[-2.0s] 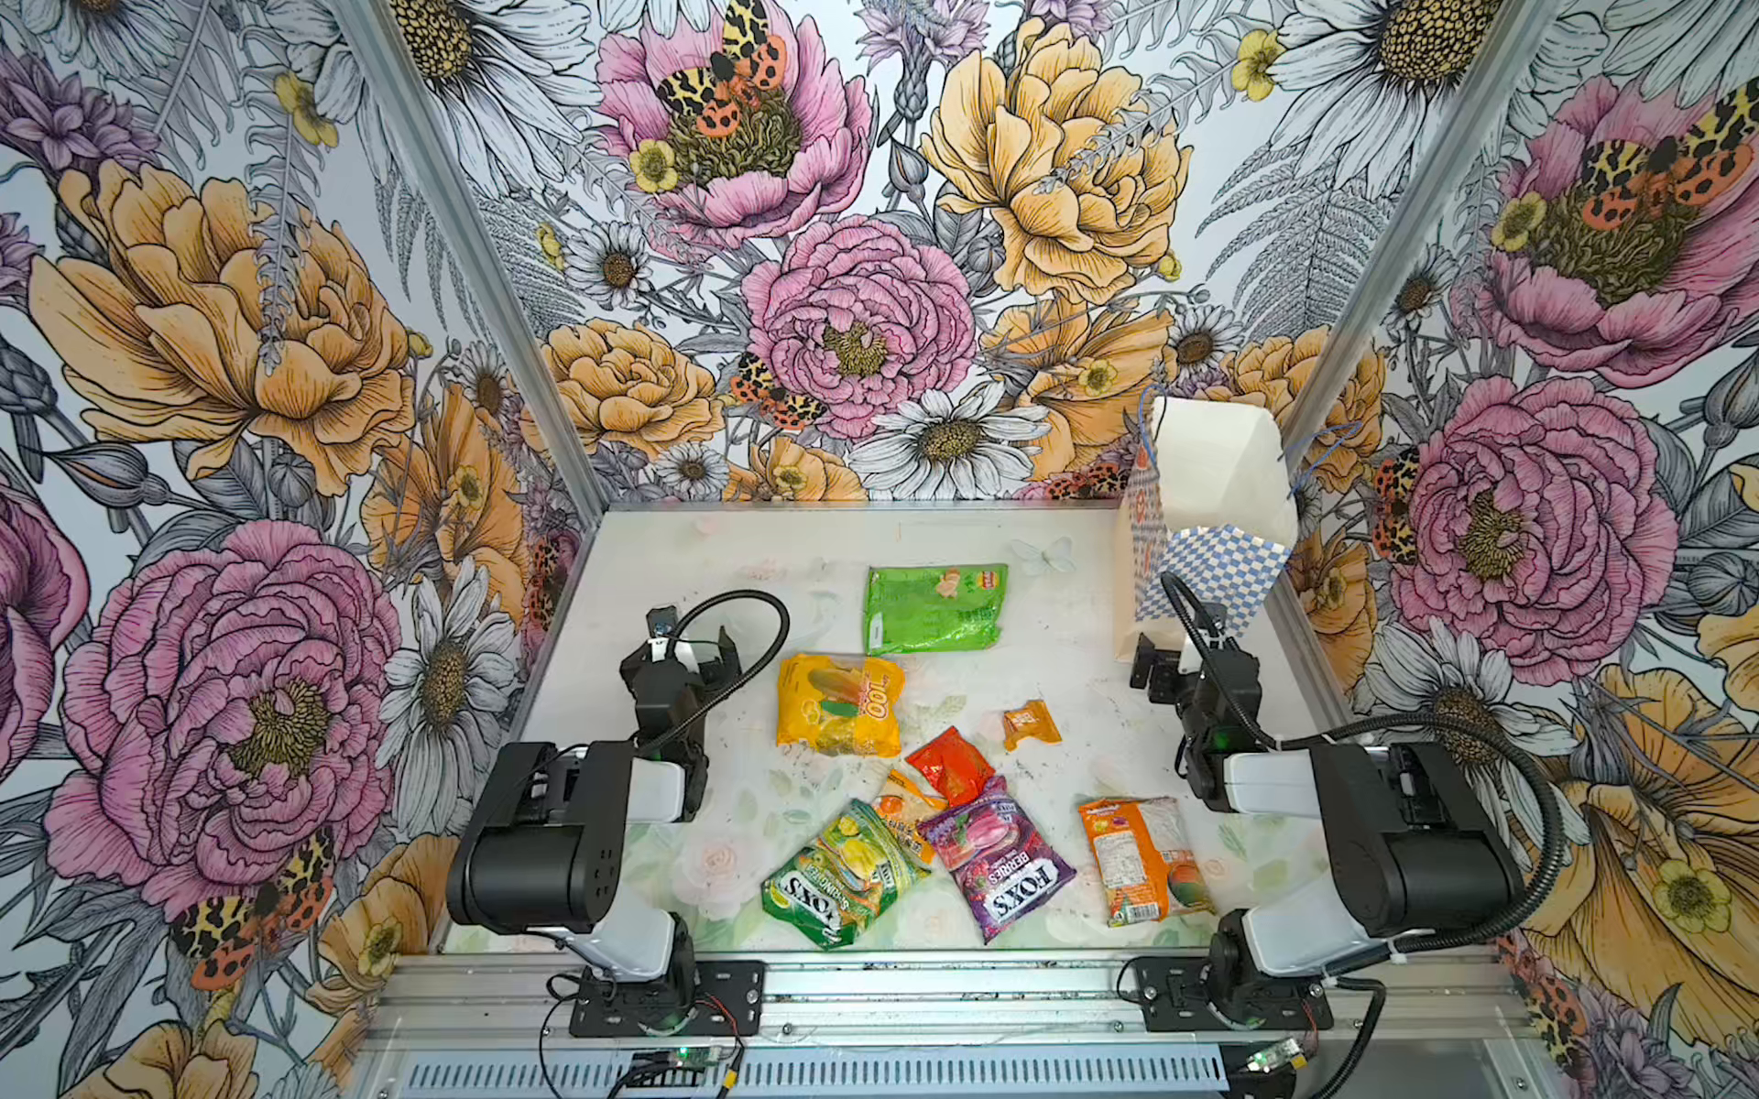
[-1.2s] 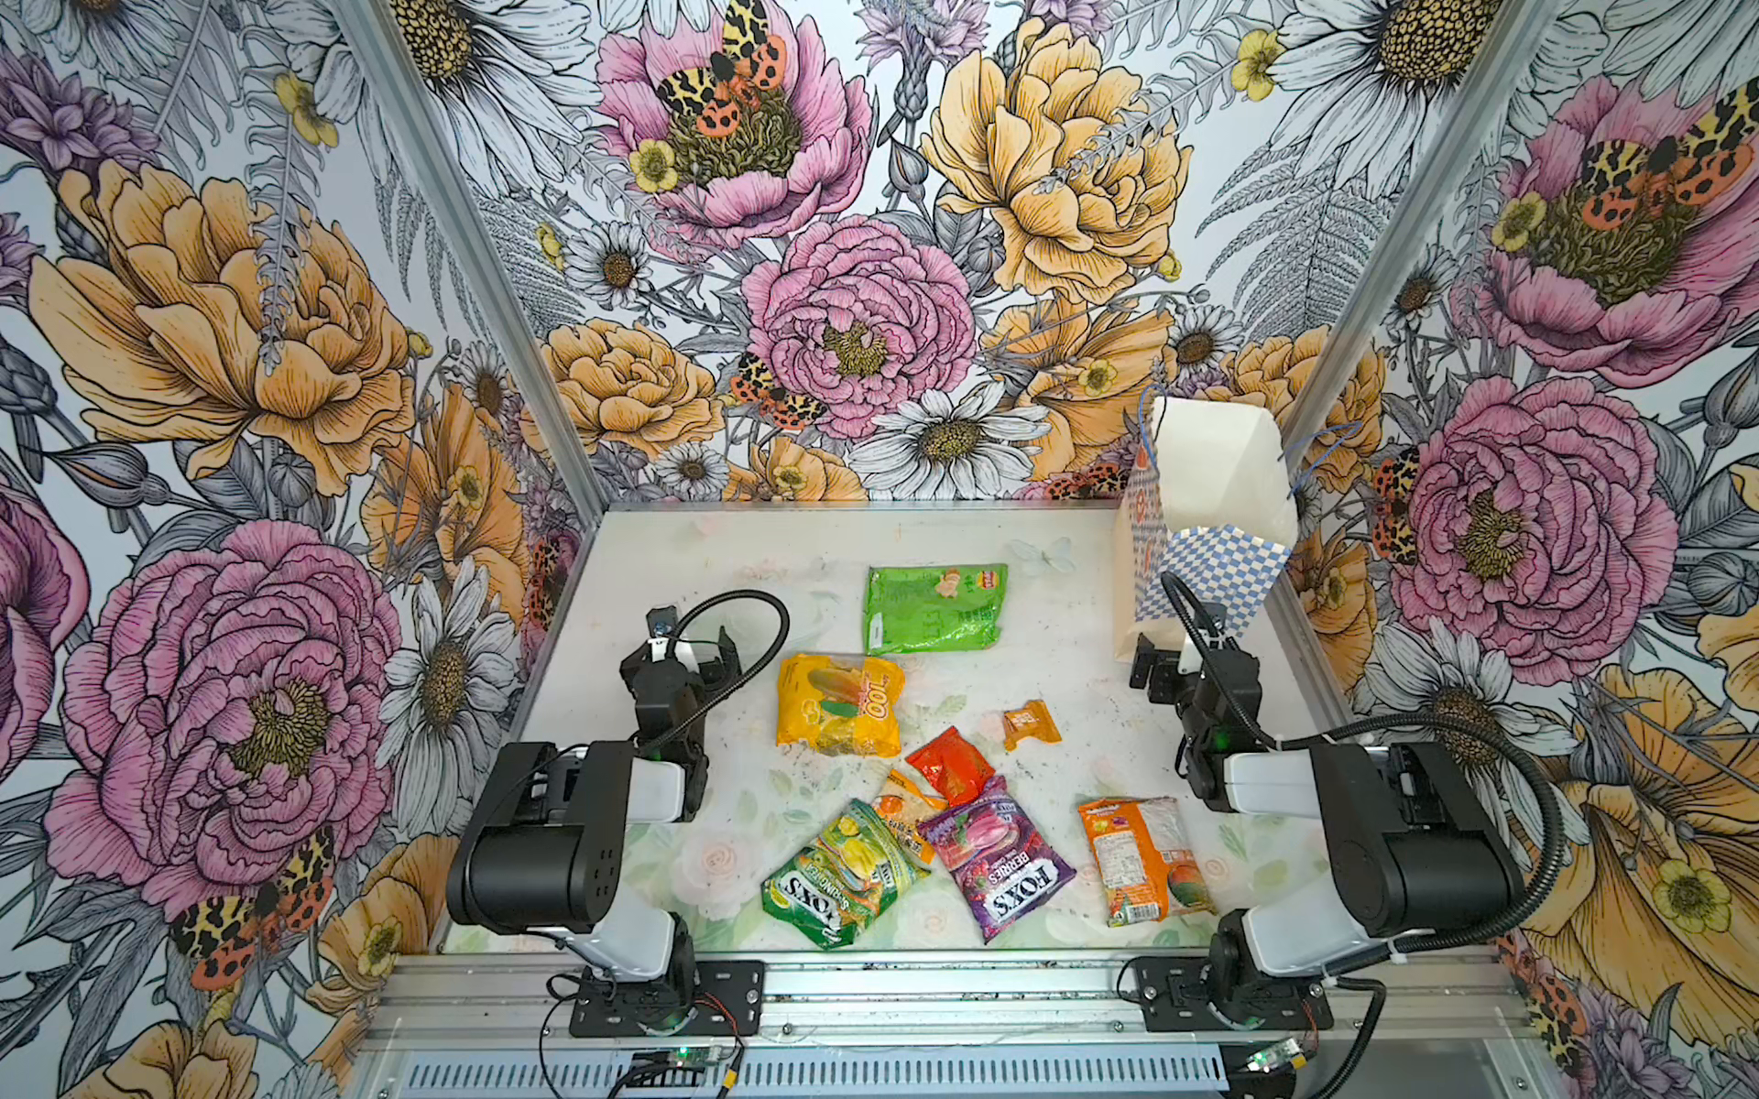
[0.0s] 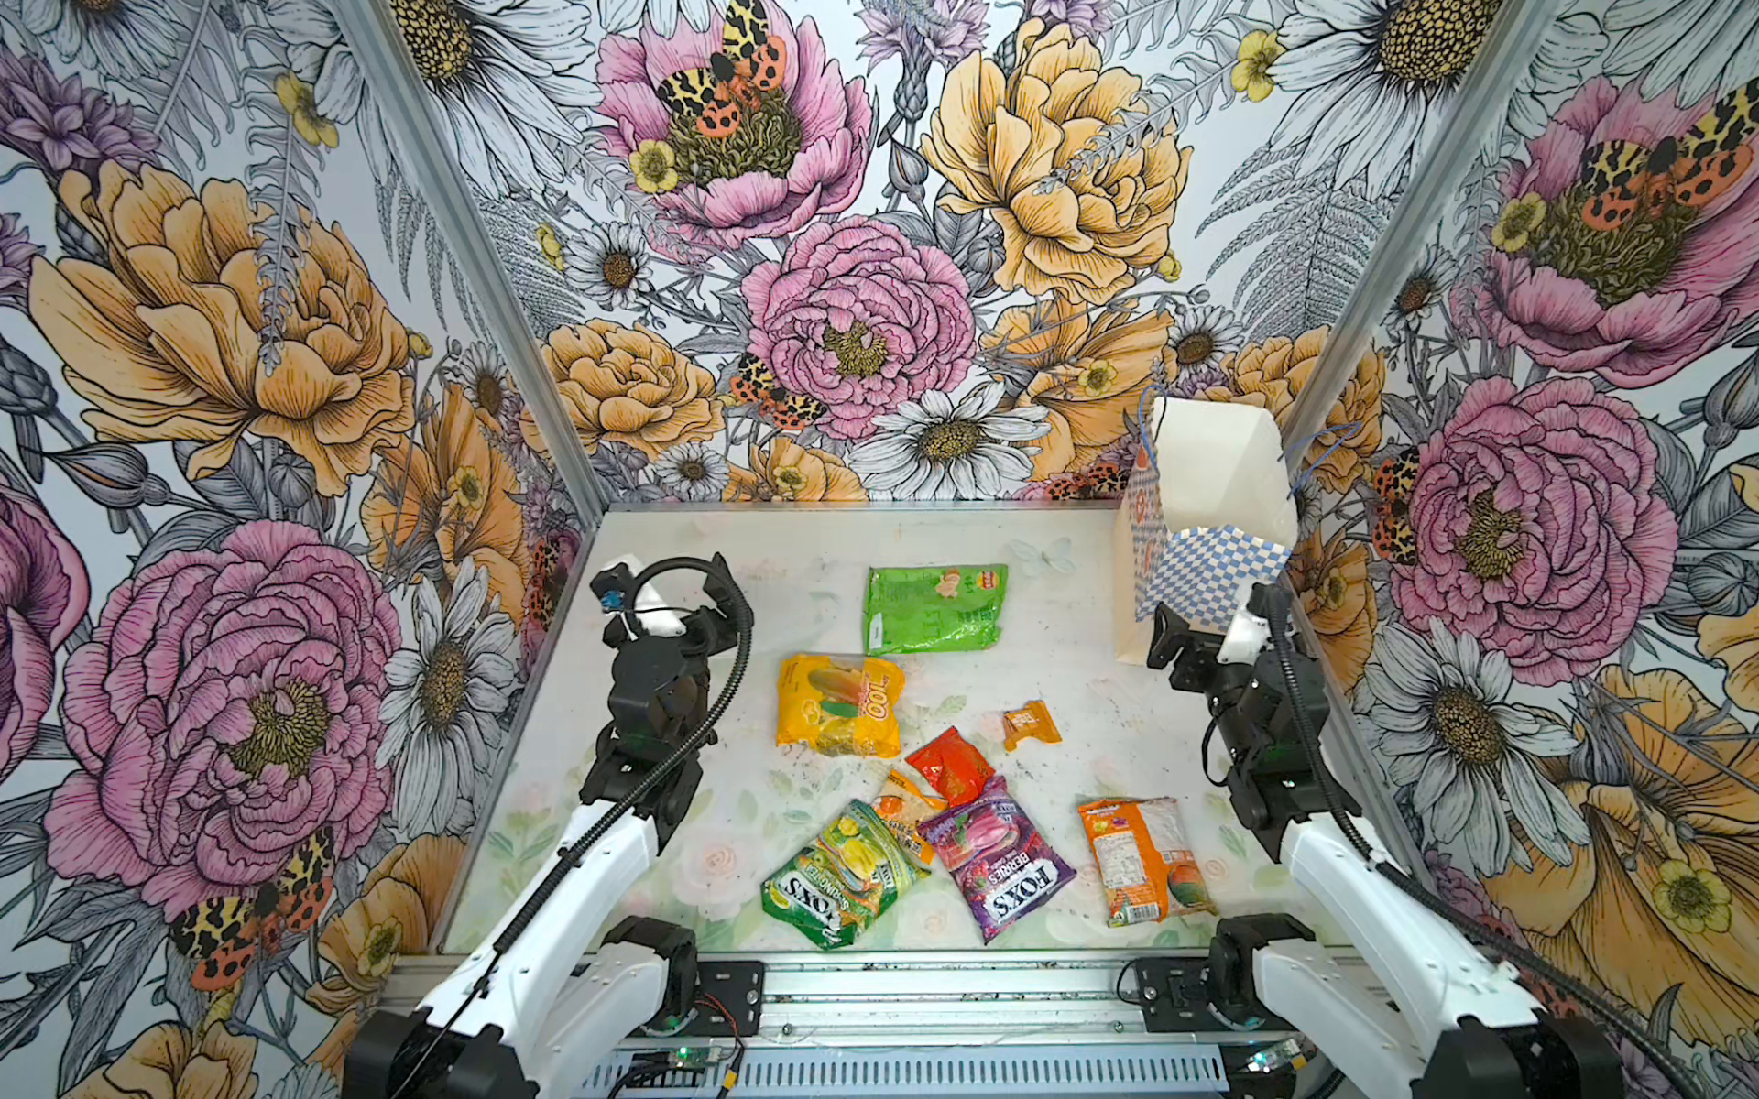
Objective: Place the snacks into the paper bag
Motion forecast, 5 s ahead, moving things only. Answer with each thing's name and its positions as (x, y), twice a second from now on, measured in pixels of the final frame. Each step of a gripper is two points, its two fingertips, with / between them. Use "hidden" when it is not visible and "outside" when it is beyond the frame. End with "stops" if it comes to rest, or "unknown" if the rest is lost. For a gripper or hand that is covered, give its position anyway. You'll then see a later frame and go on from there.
blue checkered paper bag: (1204, 536) (1204, 536) (1204, 536) (1204, 536) (1204, 536) (1204, 536) (1203, 535) (1192, 546) (1170, 578) (1157, 605) (1157, 612)
robot's left gripper: (650, 586)/(721, 559) (652, 622)/(701, 581) (735, 641)/(798, 620) (737, 656)/(806, 647) (738, 656)/(811, 653) (736, 658)/(810, 655) (741, 659)/(815, 657) (742, 657)/(816, 655) (740, 657)/(814, 654) (762, 641)/(834, 636) (813, 577)/(877, 561)
robot's right gripper: (1162, 607)/(1236, 619) (1171, 597)/(1229, 617) (1253, 506)/(1331, 543) (1277, 512)/(1350, 550) (1271, 511)/(1332, 540) (1292, 514)/(1315, 524) (1282, 519)/(1288, 522) (1263, 521)/(1265, 522) (1236, 561)/(1237, 562) (1225, 613)/(1227, 613) (1219, 620)/(1220, 621)

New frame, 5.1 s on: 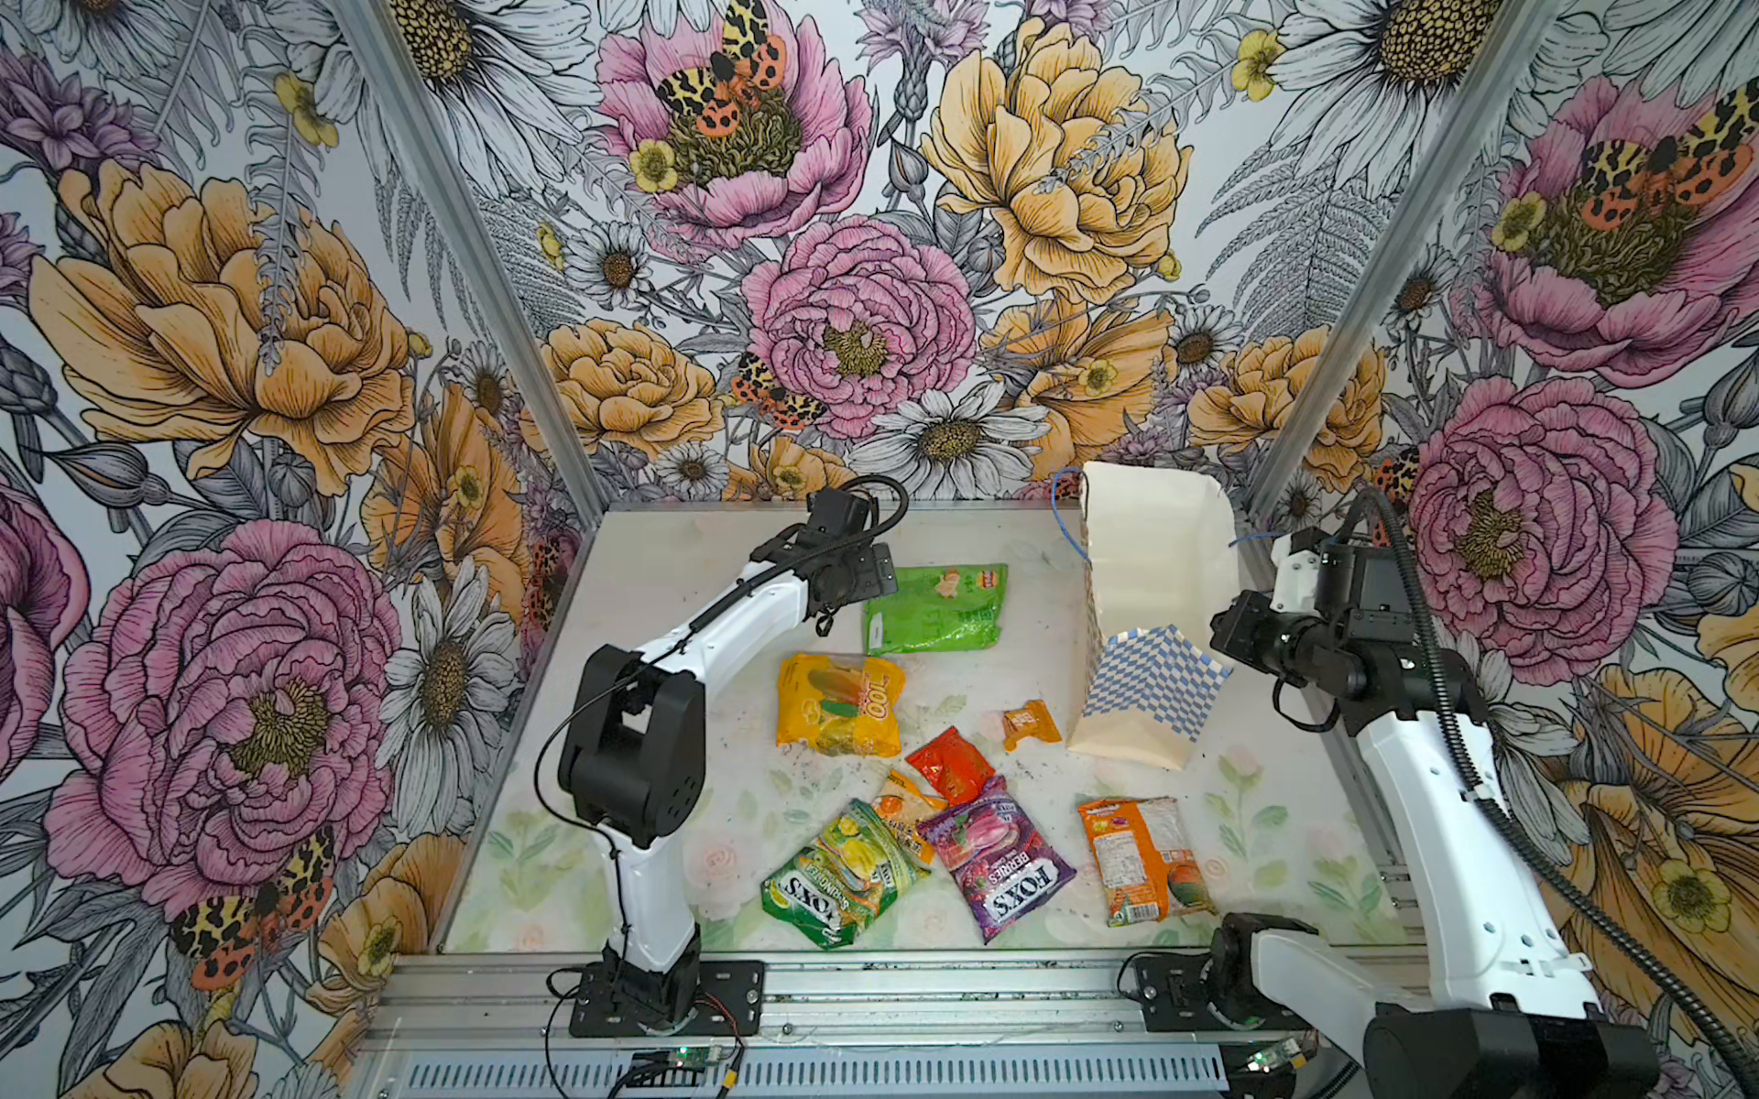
blue checkered paper bag: (1157, 613) (1153, 615) (1149, 615) (1149, 615) (1145, 611) (1130, 602) (1105, 596) (1075, 590) (1049, 582) stops
bright green snack pouch: (934, 607) (934, 607) (934, 607) (938, 608) (912, 602) (882, 557) (888, 473) (903, 394) (992, 415) (1031, 484) (1039, 549)
robot's left gripper: (823, 588)/(886, 573) (857, 616)/(909, 605) (857, 616)/(891, 608) (875, 615)/(878, 615) (873, 582)/(874, 582) (867, 516)/(868, 516) (868, 417)/(869, 417) (905, 331)/(906, 331) (992, 347)/(993, 347) (1030, 409)/(1030, 408) (1047, 474)/(1048, 473)
robot's right gripper: (1217, 621)/(1218, 622) (1210, 626)/(1212, 626) (1205, 625)/(1206, 625) (1201, 628)/(1203, 629) (1200, 626)/(1201, 626) (1188, 605)/(1189, 606) (1162, 592)/(1163, 593) (1129, 581)/(1130, 582) (1092, 572)/(1094, 572) stops

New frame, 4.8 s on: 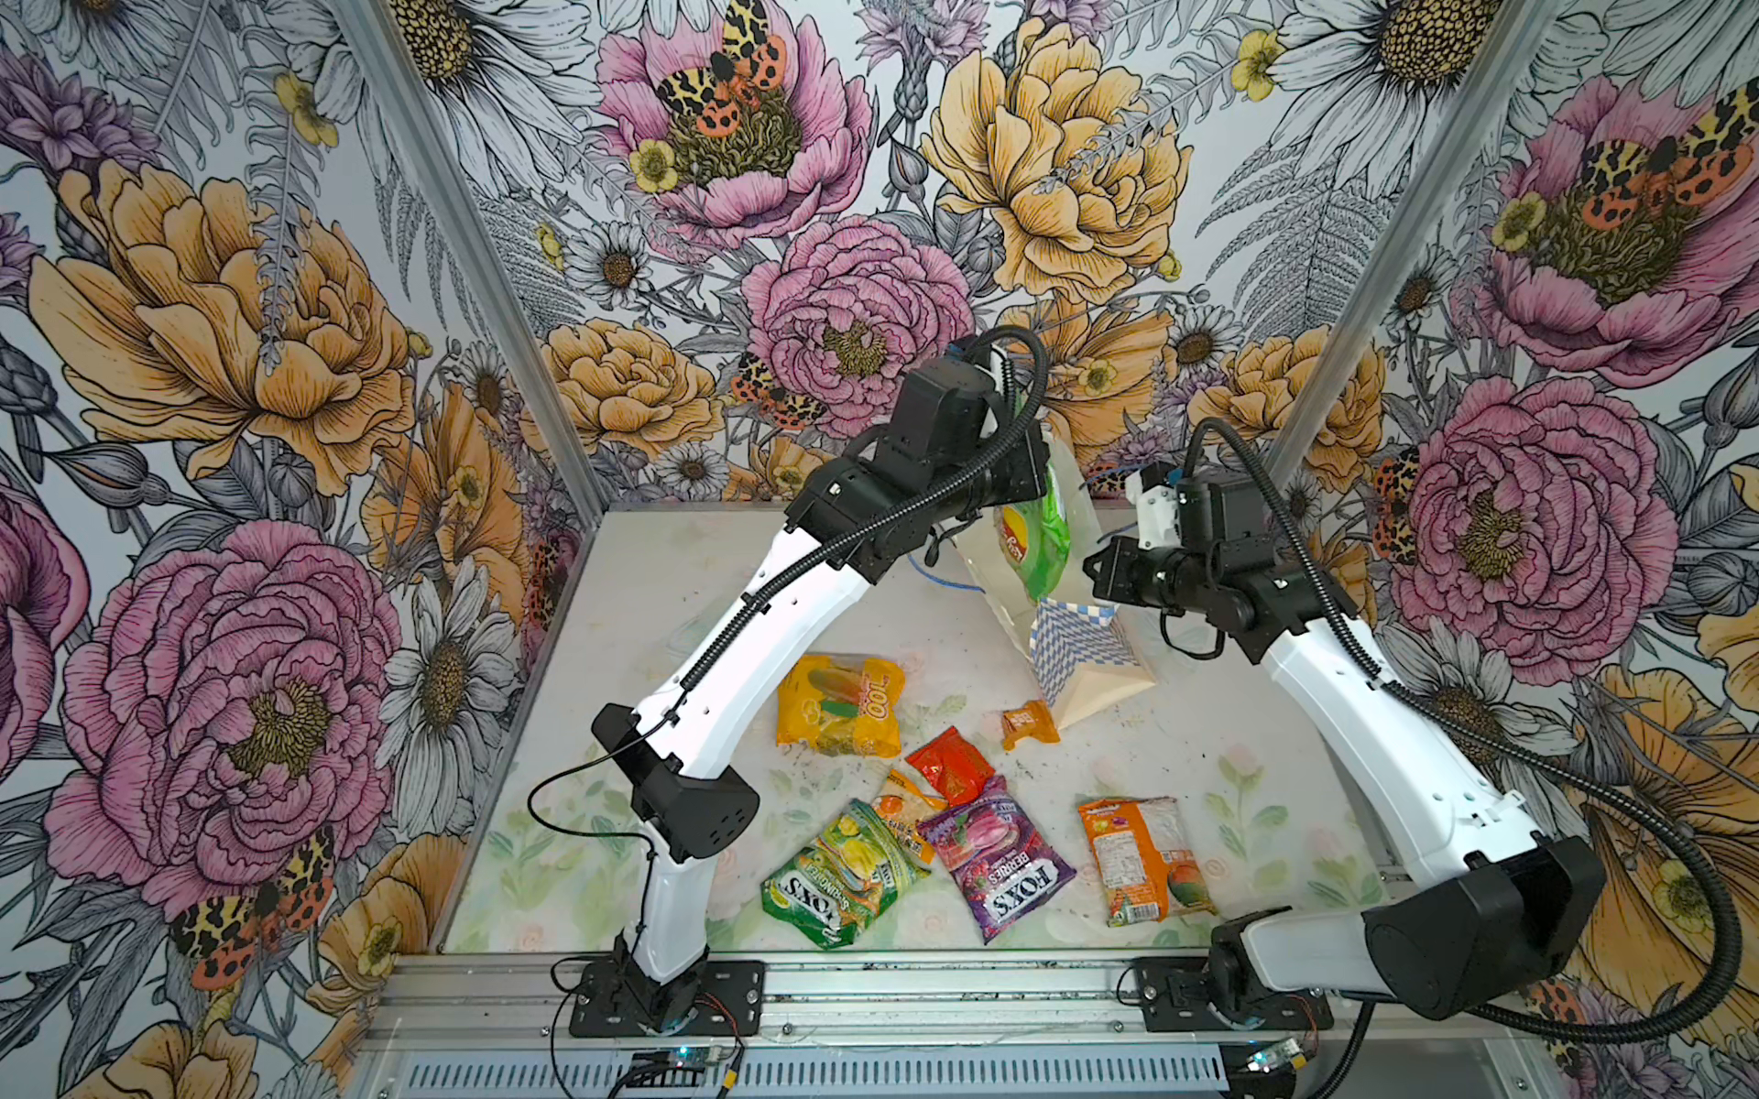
blue checkered paper bag: (1047, 569) (1048, 568) (1050, 563) (1057, 561) (1066, 562) (1075, 563) (1095, 559) (1106, 561) (1116, 569) stops
bright green snack pouch: (1033, 533) (1037, 571) (1009, 597) (1013, 607) (1020, 606) (1028, 604) (1048, 600) (1067, 599) (1086, 591) (1102, 580) (1102, 580)
robot's left gripper: (1046, 451)/(1047, 451) (1040, 506)/(1041, 506) (1009, 527)/(1010, 527) (1007, 556)/(1008, 556) (994, 549)/(1008, 547) (999, 526)/(1030, 523) (907, 493)/(962, 489) (809, 606)/(869, 599) (794, 734)/(857, 729) (752, 854)/(817, 831) (746, 930)/(809, 896)
robot's right gripper: (1088, 564)/(1089, 564) (1088, 563)/(1090, 563) (1099, 558)/(1100, 558) (1110, 556)/(1111, 556) (1118, 556)/(1120, 556) (1132, 556)/(1133, 557) (1165, 553)/(1167, 554) (1174, 557)/(1176, 558) (1175, 567)/(1177, 568) stops

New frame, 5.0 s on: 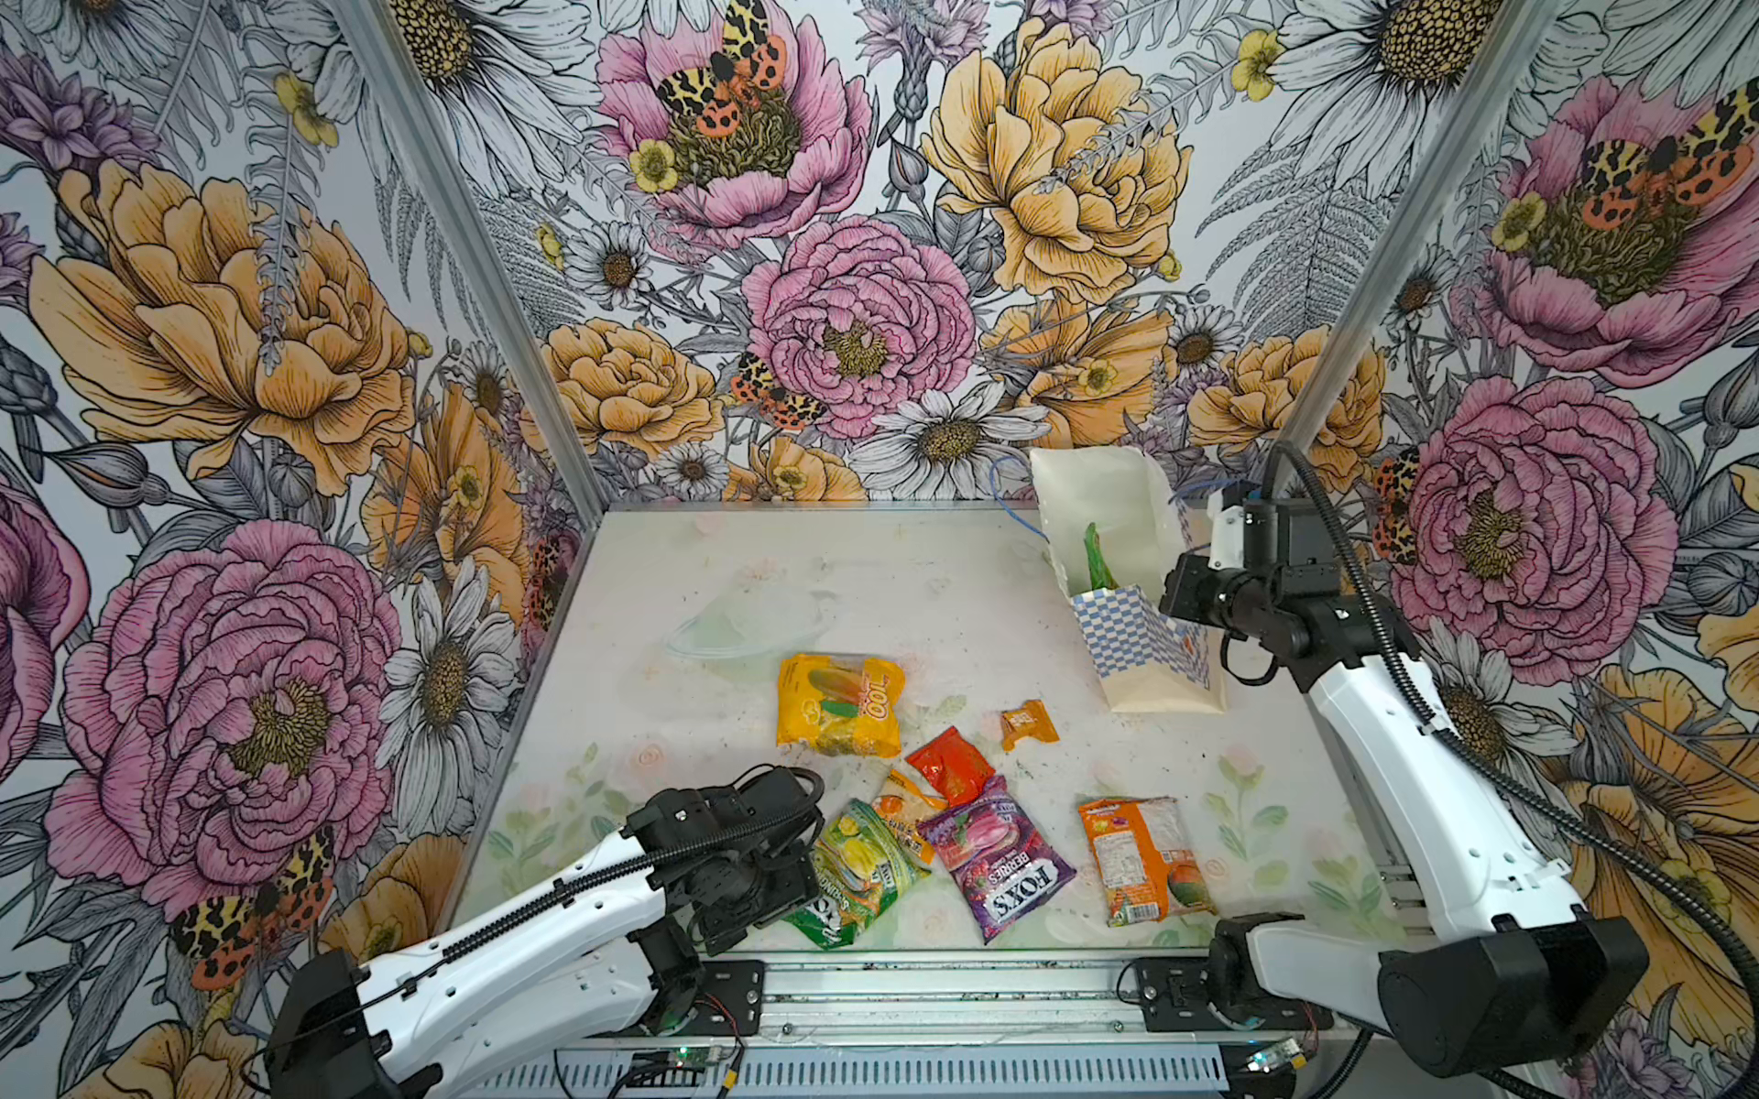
blue checkered paper bag: (1124, 577) (1121, 580) (1121, 580) (1119, 580) (1116, 580) (1105, 573) (1085, 578) (1067, 581) (1046, 585) (1056, 585) (1066, 585)
bright green snack pouch: (1102, 580) (1099, 580) (1097, 580) (1097, 580) (1094, 582) (1083, 596) (1057, 633) (1035, 649) (1010, 652) (1023, 638) (1037, 624)
green Fox's candy bag: (844, 874) (852, 868) (869, 835) (864, 819) (843, 774) (827, 720) (871, 608) (954, 515) (1028, 522) (1030, 543) (1032, 564)
robot's left gripper: (746, 930)/(809, 896) (780, 928)/(831, 893) (815, 879)/(829, 869) (818, 833)/(819, 832) (824, 762)/(824, 762) (823, 699)/(824, 699) (855, 579)/(856, 578) (942, 474)/(943, 474) (1025, 474)/(1026, 474) (1048, 513)/(1049, 512) (1043, 528)/(1044, 528)
robot's right gripper: (1170, 579)/(1172, 580) (1165, 583)/(1166, 583) (1164, 583)/(1165, 583) (1164, 584)/(1165, 584) (1164, 584)/(1166, 584) (1164, 579)/(1165, 579) (1152, 576)/(1154, 576) (1132, 575)/(1134, 575) (1099, 570)/(1100, 571) (1100, 565)/(1101, 565) (1123, 561)/(1124, 561)

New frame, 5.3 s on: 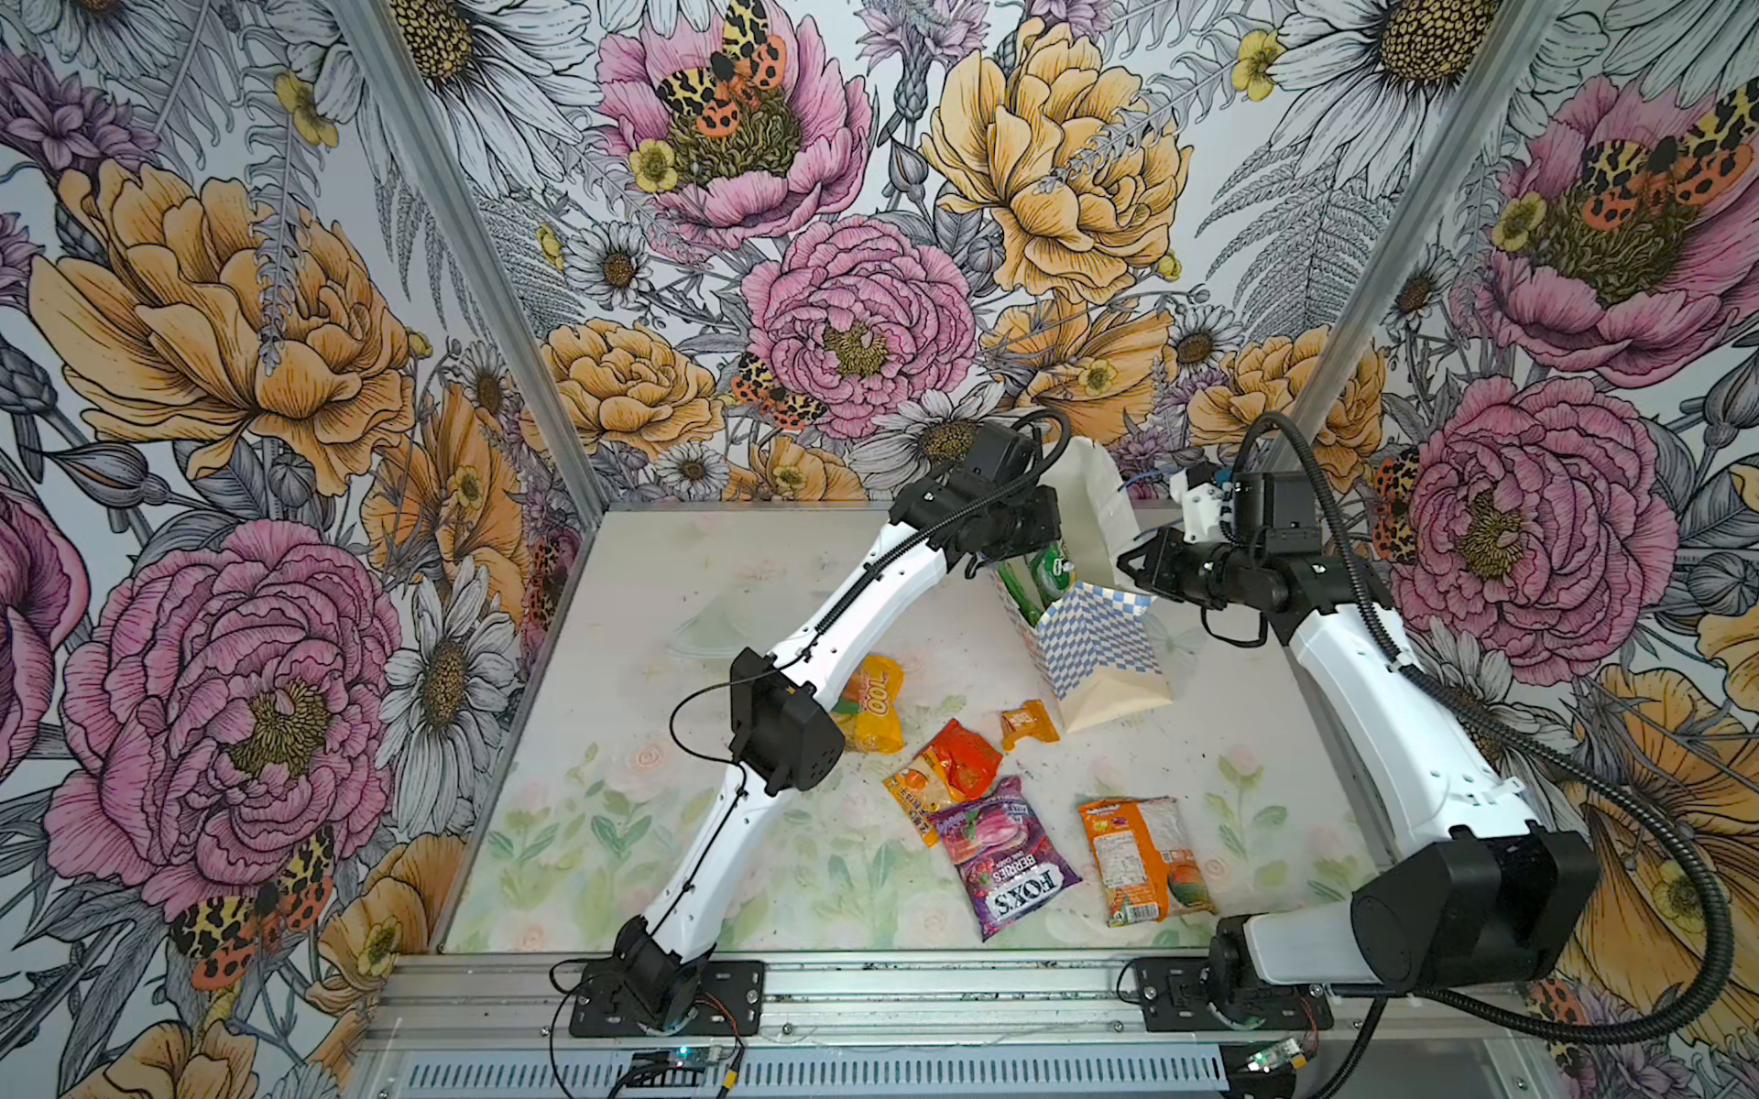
green Fox's candy bag: (1033, 577) (1031, 582) (1019, 595) (1022, 600) (1036, 604) (1041, 603) (1045, 602) (1052, 600) stops
robot's left gripper: (1057, 529)/(1058, 529) (1048, 534)/(1049, 534) (1033, 545)/(1034, 545) (1002, 556)/(1028, 549) (982, 500)/(1034, 487) (889, 506)/(953, 491) (855, 647)/(921, 652) (923, 765)/(978, 811) (990, 869)/(1018, 935) (1004, 879)/(1019, 933) (996, 877)/(1003, 899)
robot's right gripper: (1122, 561)/(1123, 562) (1120, 564)/(1121, 565) (1108, 565)/(1109, 566) (1115, 566)/(1116, 566) (1120, 566)/(1121, 567) (1124, 566)/(1125, 566) (1133, 567)/(1134, 567) (1147, 568)/(1149, 568) (1155, 571)/(1156, 571) stops

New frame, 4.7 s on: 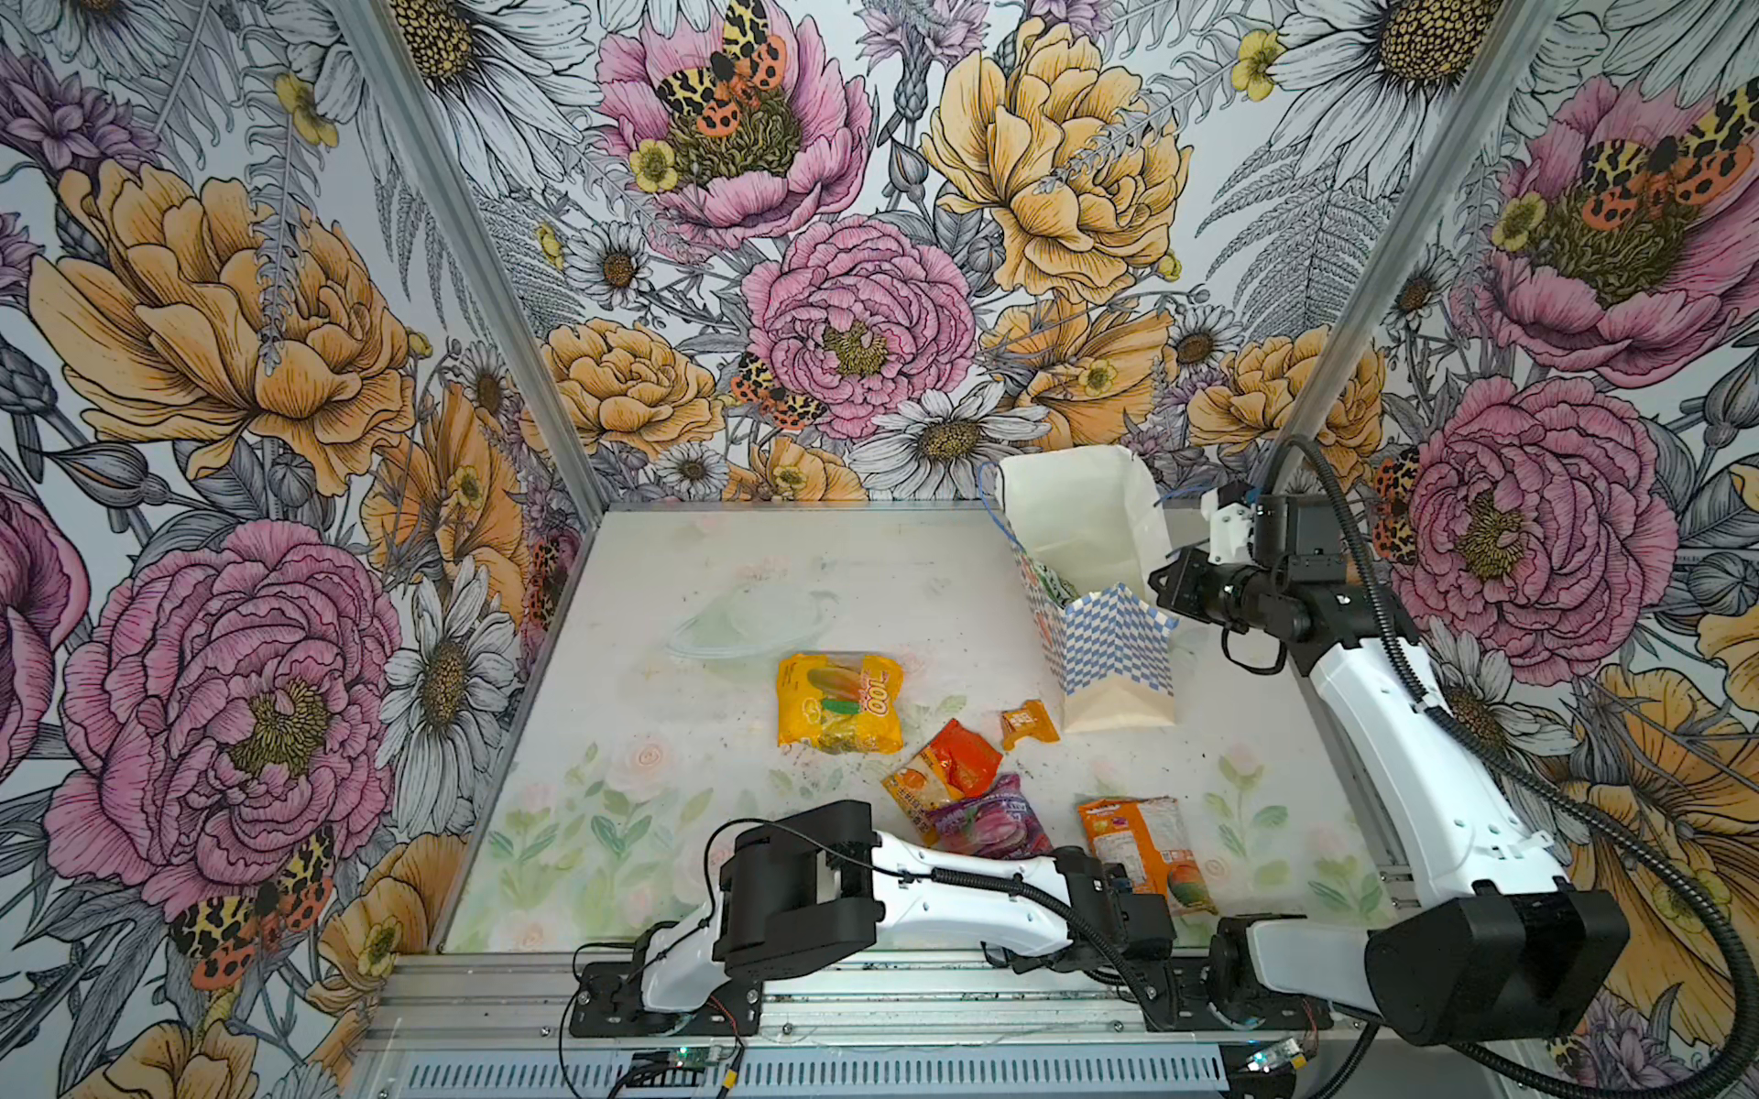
purple Fox's candy bag: (1003, 854) (1004, 845) (1012, 823) (1028, 760) (1042, 678) (1053, 544) (1069, 484) (1074, 497) (1084, 512) (1085, 535) (1078, 556)
robot's left gripper: (999, 875)/(1010, 918) (996, 878)/(999, 888) (1007, 844)/(1008, 847) (1011, 779)/(1012, 780) (999, 692)/(1000, 693) (1022, 560)/(1023, 560) (1059, 489)/(1060, 489) (1065, 487)/(1066, 486) (1074, 505)/(1075, 505) (1081, 533)/(1082, 533) (1078, 557)/(1079, 556)

